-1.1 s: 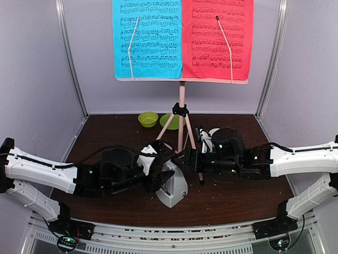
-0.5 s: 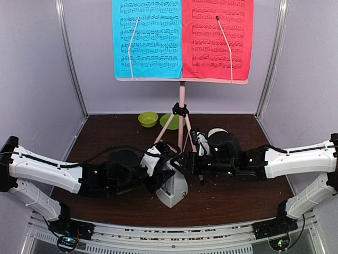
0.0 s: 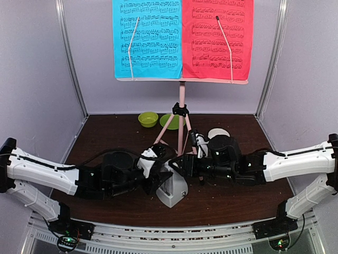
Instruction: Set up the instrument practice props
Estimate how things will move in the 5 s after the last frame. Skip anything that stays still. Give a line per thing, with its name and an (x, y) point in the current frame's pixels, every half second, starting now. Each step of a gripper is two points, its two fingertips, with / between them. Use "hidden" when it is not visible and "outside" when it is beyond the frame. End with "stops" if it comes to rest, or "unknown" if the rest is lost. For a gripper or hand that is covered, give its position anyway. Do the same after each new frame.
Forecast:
white metronome: (172, 185) (172, 185) (172, 185) (172, 185) (172, 185) (172, 185) (171, 183) (170, 181) (170, 178) (170, 175) (170, 175)
clear plastic metronome cover: (166, 179) (164, 179) (144, 177) (127, 178) (123, 184) stops
robot's left gripper: (164, 165)/(171, 173) (161, 165)/(167, 174) (151, 161)/(157, 171) (122, 163)/(130, 167) (125, 168)/(132, 171) (119, 164)/(135, 170) (136, 171)/(143, 174) (149, 182)/(154, 184) (153, 184)/(158, 187) (146, 170)/(153, 173) (149, 164)/(156, 167)
robot's right gripper: (171, 164)/(180, 164) (171, 163)/(180, 163) (169, 161)/(178, 161) (169, 163)/(182, 160) (170, 138)/(186, 137) (201, 182)/(211, 180) (190, 187)/(196, 186) (184, 186)/(188, 185) (180, 175)/(186, 174) (181, 172)/(194, 168) (168, 168)/(181, 164)

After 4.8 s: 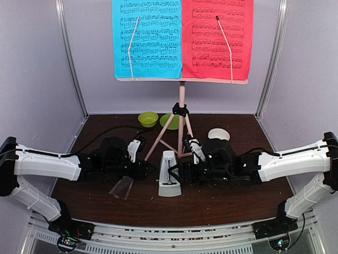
robot's left gripper: (148, 165)/(155, 168) (148, 163)/(156, 167) (149, 165)/(156, 168) (149, 163)/(156, 166) (148, 162)/(157, 166) (145, 159)/(154, 163) (137, 154)/(146, 157) (117, 140)/(130, 142) (102, 122)/(119, 123) (98, 132)/(117, 133) (99, 151)/(117, 153)
robot's right gripper: (169, 171)/(183, 166) (170, 165)/(182, 162) (167, 164)/(179, 162) (172, 164)/(179, 163) (173, 165)/(184, 162) (183, 167)/(195, 166) (200, 168)/(215, 167) (232, 135)/(249, 141) (249, 129)/(267, 134) (245, 136)/(262, 140) (236, 150)/(251, 152)

